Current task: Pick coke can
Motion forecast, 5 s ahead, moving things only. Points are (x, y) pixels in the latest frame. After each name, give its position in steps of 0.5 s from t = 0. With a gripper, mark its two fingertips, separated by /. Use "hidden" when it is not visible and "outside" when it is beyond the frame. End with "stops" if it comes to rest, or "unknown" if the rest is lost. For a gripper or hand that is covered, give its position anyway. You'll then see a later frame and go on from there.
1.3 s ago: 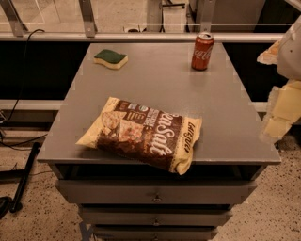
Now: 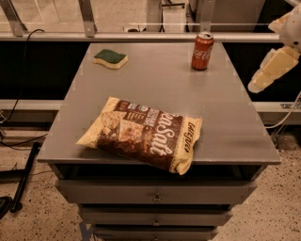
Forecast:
red coke can: (202, 51) (202, 51) (202, 51) (202, 51) (202, 51) (202, 51) (202, 51) (201, 51) (190, 56) (174, 63) (167, 64)
robot gripper: (253, 88)/(270, 26) (243, 82)/(264, 27) (233, 75)/(258, 28) (219, 69)/(247, 30) (207, 66)/(235, 37) (201, 63)/(228, 38) (194, 59)/(221, 38) (188, 55)/(211, 36) (185, 51)/(203, 33) (184, 50)/(199, 31) (185, 51)/(201, 31)

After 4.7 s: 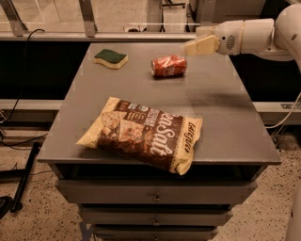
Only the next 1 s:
robot gripper: (183, 49)/(197, 31) (191, 52)/(209, 30) (209, 56)/(234, 29)

